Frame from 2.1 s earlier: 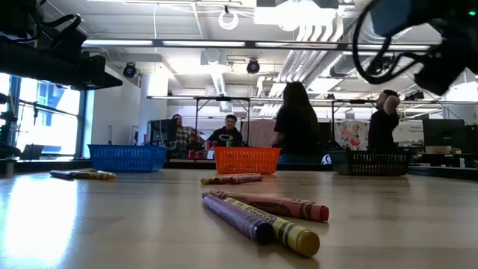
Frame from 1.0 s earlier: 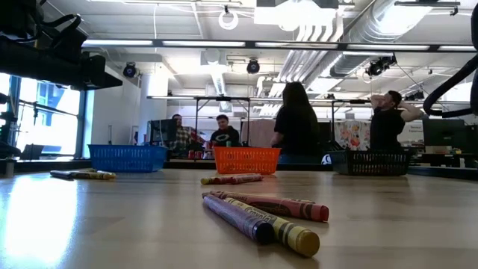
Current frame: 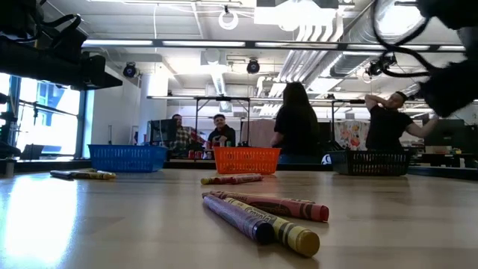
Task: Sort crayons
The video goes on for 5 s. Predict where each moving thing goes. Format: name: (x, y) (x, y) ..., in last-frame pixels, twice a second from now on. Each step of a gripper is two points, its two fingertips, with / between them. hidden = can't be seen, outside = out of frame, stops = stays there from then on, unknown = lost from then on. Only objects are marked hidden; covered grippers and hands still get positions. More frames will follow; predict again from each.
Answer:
red crayon: hidden (387, 149) (351, 149) (347, 143) (347, 139) hidden hidden hidden hidden hidden hidden
robot's right gripper: outside (374, 148)/(375, 148) (347, 141)/(347, 141) (345, 136)/(345, 136) (346, 132)/(346, 132) (360, 141)/(363, 142) (335, 98)/(338, 101) (306, 76)/(305, 79) (272, 88)/(269, 92) (229, 114)/(224, 115) (216, 144)/(208, 143)

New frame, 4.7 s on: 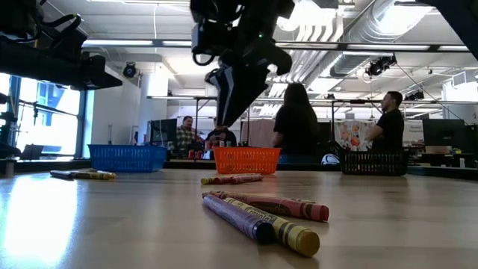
yellow crayon: (220, 179) (220, 179) (220, 179) (220, 179) (220, 179) (221, 179) (225, 179) (226, 179) (225, 179) (225, 145) (238, 119)
red crayon: (246, 179) (246, 179) (246, 179) (246, 179) (248, 179) (250, 179) (249, 179) (250, 179) (263, 181) (296, 185) (327, 190)
red crayon: (240, 179) (240, 179) (240, 179) (240, 179) (241, 179) (243, 179) (243, 179) (244, 179) (258, 180) (291, 184) (320, 188)
robot's right gripper: (224, 124)/(218, 125) (217, 158)/(208, 157) (198, 163)/(191, 161) (206, 182)/(198, 179) (185, 177)/(184, 176) (193, 179)/(192, 178) (210, 182)/(205, 180) (220, 181)/(215, 180) (215, 180)/(214, 180) (213, 147)/(213, 147) (232, 117)/(231, 117)

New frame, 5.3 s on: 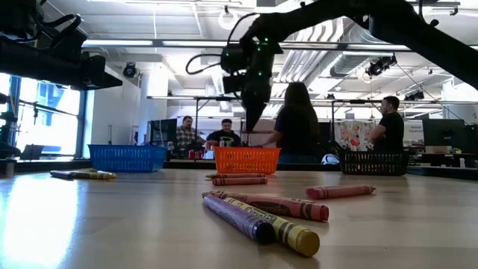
red crayon: (240, 182) (240, 182) (240, 182) (240, 182) (240, 182) (240, 182) (257, 180) (286, 122) (330, 115) (355, 135) hidden
red crayon: (344, 192) (361, 194) stops
robot's right gripper: (247, 133)/(247, 133) (249, 136)/(249, 136) (248, 135)/(246, 137) (237, 160)/(234, 161) (231, 158)/(226, 160) (231, 183)/(227, 182) (251, 181)/(250, 181) (290, 117)/(290, 118) (322, 109)/(322, 109) (357, 147)/(358, 147) (361, 147)/(363, 147)

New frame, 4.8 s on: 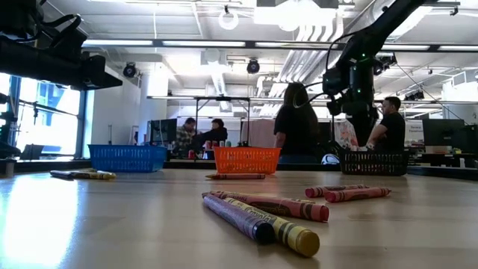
red crayon: (358, 194) (358, 194) (358, 194) (358, 194) (358, 194) (358, 194) (401, 194) (409, 161) (373, 123) (360, 140) hidden
robot's right gripper: (361, 147)/(362, 148) (369, 143)/(372, 145) (373, 130)/(374, 134) (333, 105)/(330, 116) (374, 179)/(363, 184) (370, 193)/(353, 193) (376, 216)/(374, 216) (419, 136)/(417, 136) (367, 130)/(367, 130) (360, 142)/(361, 142) (338, 107)/(339, 111)

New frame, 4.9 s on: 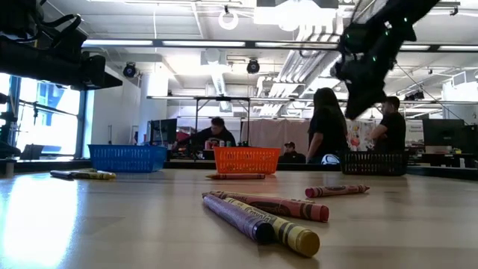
red crayon: (338, 191) (338, 191) (338, 191) (339, 191) (346, 179) (358, 151) (368, 129) hidden hidden hidden hidden
robot's right gripper: (346, 119)/(349, 122) (339, 84)/(328, 93) (342, 169)/(323, 171) (343, 208)/(329, 206) (335, 170)/(335, 170) (336, 113)/(336, 113) (363, 136)/(363, 136) (373, 135)/(373, 137) (400, 107)/(397, 114) outside outside

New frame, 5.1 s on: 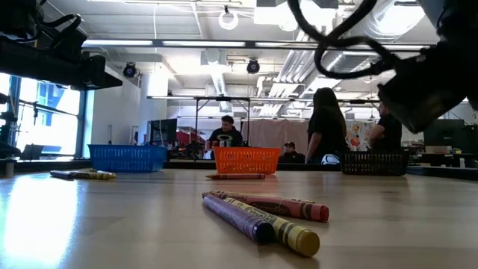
yellow crayon: hidden hidden hidden (334, 127) (238, 120) hidden hidden hidden hidden hidden hidden
robot's right gripper: outside outside outside (314, 133)/(314, 133) (235, 121)/(236, 121) (253, 131)/(255, 132) (365, 109)/(363, 117) outside outside outside outside

